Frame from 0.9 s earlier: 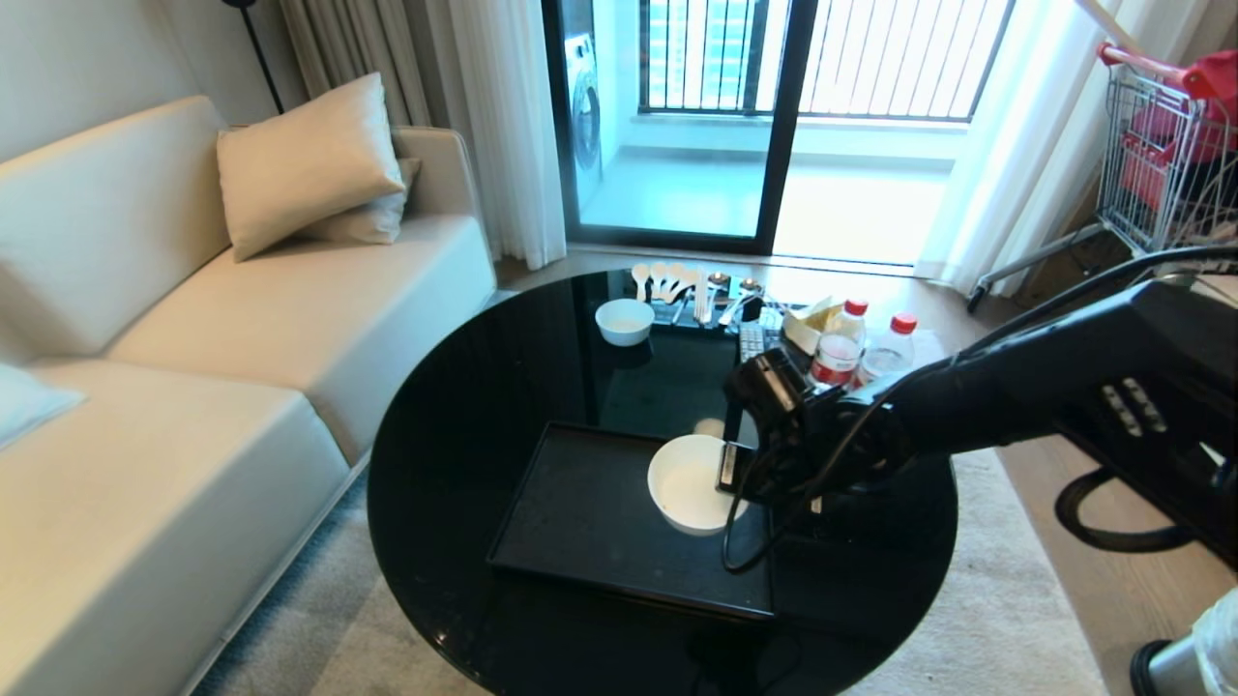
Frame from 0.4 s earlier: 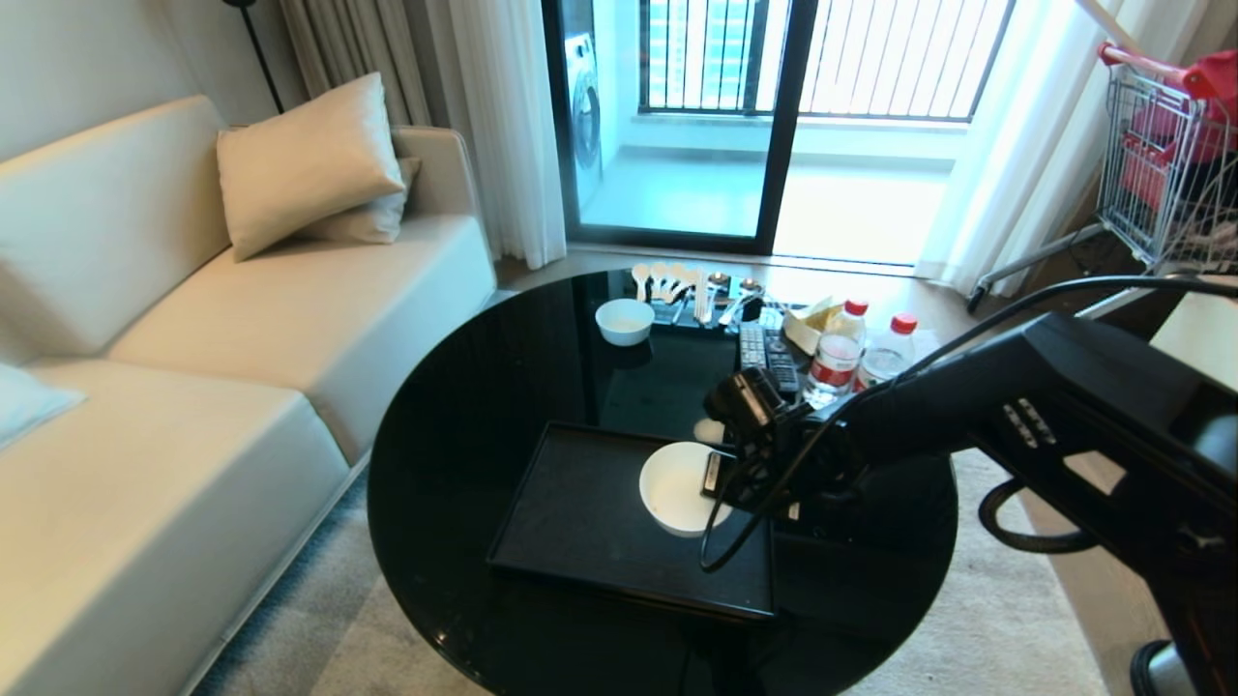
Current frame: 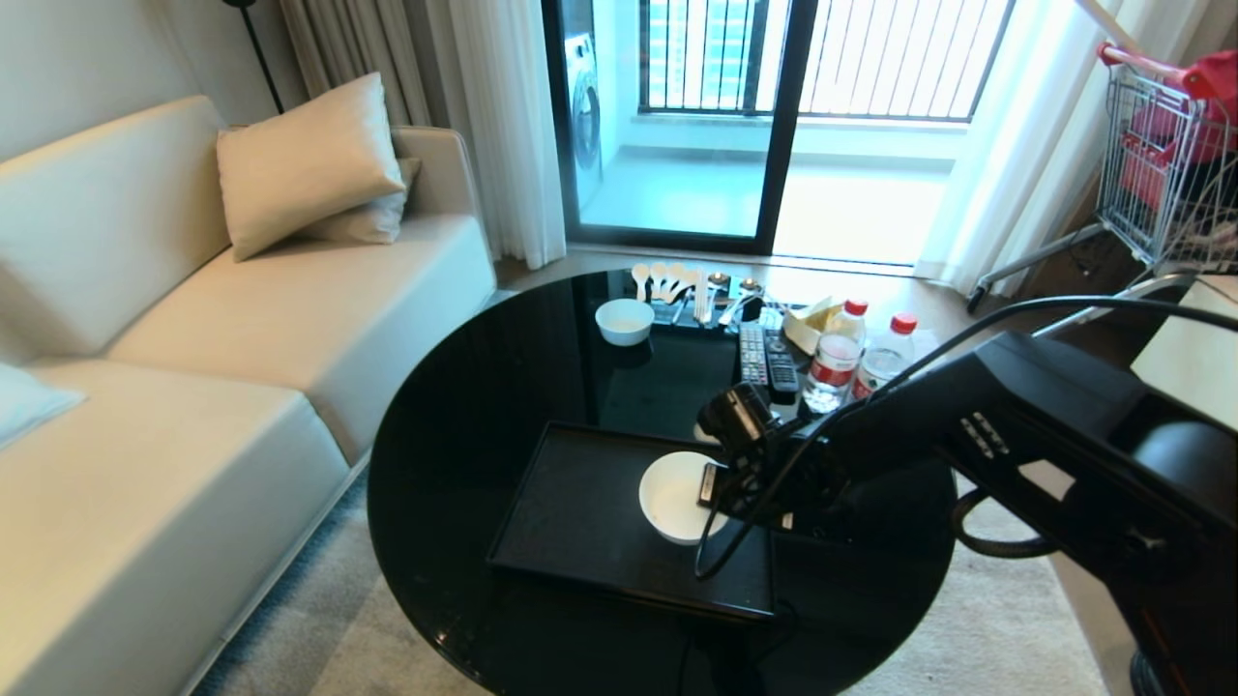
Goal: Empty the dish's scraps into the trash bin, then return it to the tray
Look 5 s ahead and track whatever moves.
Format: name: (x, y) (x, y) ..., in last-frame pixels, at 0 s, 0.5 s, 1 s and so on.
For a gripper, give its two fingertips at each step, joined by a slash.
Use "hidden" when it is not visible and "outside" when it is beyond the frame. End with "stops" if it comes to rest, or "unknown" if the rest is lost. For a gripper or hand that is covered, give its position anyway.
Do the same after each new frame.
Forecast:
robot's right gripper: (724, 504)/(727, 505) (722, 507)/(725, 507) (717, 508)/(734, 513) (704, 493)/(755, 507) (707, 452)/(774, 470) (740, 416)/(823, 435) (838, 433)/(901, 449) (983, 480)/(985, 480) (1132, 538)/(1135, 538) (1215, 656)/(1218, 656) outside

